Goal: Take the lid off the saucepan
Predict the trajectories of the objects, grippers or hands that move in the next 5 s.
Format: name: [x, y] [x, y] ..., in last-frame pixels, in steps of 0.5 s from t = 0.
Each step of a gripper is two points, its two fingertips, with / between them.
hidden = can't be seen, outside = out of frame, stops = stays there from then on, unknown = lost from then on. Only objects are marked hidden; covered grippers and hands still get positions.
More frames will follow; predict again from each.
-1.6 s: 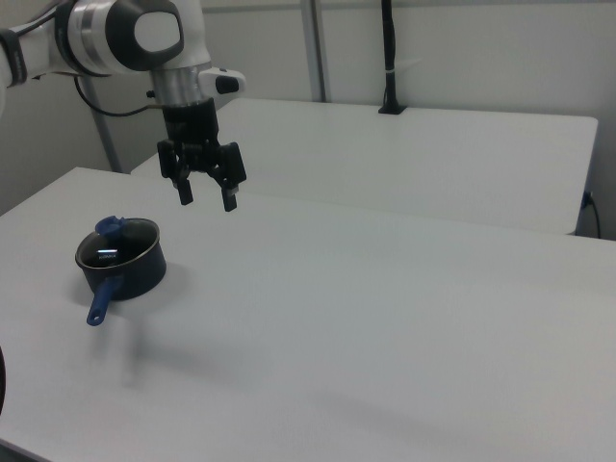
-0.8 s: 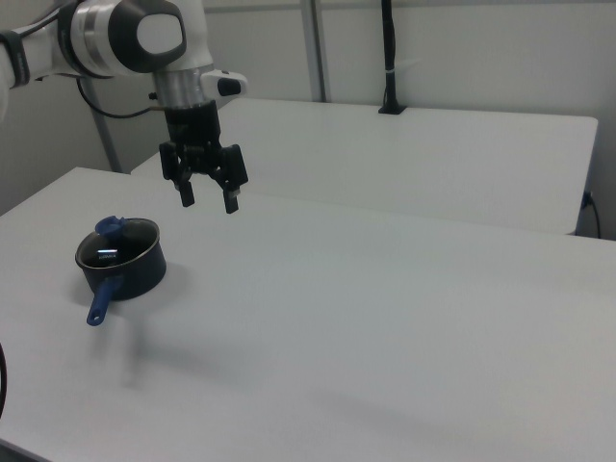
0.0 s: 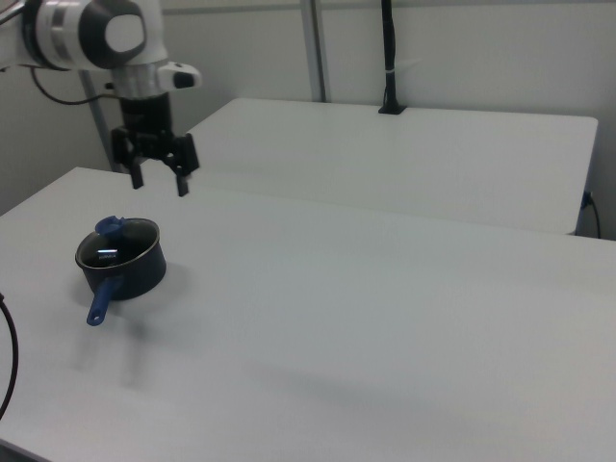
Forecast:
gripper: [183, 194]/[142, 188] [143, 197]/[106, 191] [124, 220]/[89, 215] [127, 226]/[93, 221] [130, 229]/[96, 225] [132, 235]/[99, 231] [126, 236]/[100, 233] [126, 235]/[100, 232] [128, 222]/[104, 219] [127, 223]/[101, 220] [127, 229]/[102, 226]

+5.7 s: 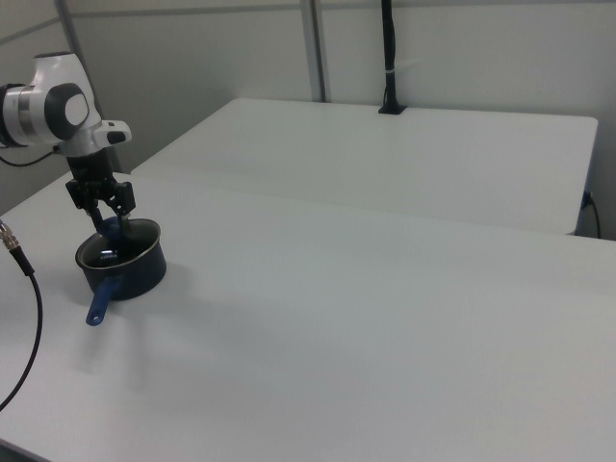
glass lid with blue knob: [117, 243] [115, 239] [112, 235] [156, 245] [212, 259] [268, 273] [289, 289] [302, 305] [312, 318] stops
gripper: [126, 229]/[103, 226] [126, 229]/[102, 227] [119, 222]/[95, 219] [148, 215]/[124, 212] [227, 225]/[201, 221] [284, 255]/[255, 250] [318, 289]/[289, 283] [325, 302]/[296, 296] [325, 303]/[295, 297] [331, 301]/[291, 291] [303, 259]/[262, 248]

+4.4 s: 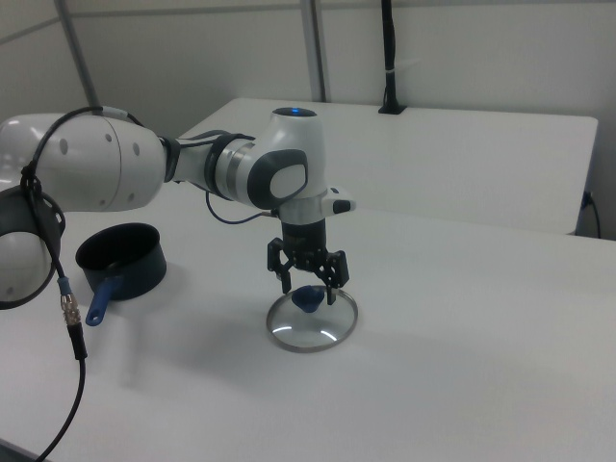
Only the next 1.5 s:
gripper: [331, 303]/[290, 293] [311, 269]/[270, 259] [257, 219]/[215, 210] [246, 213]/[203, 204]

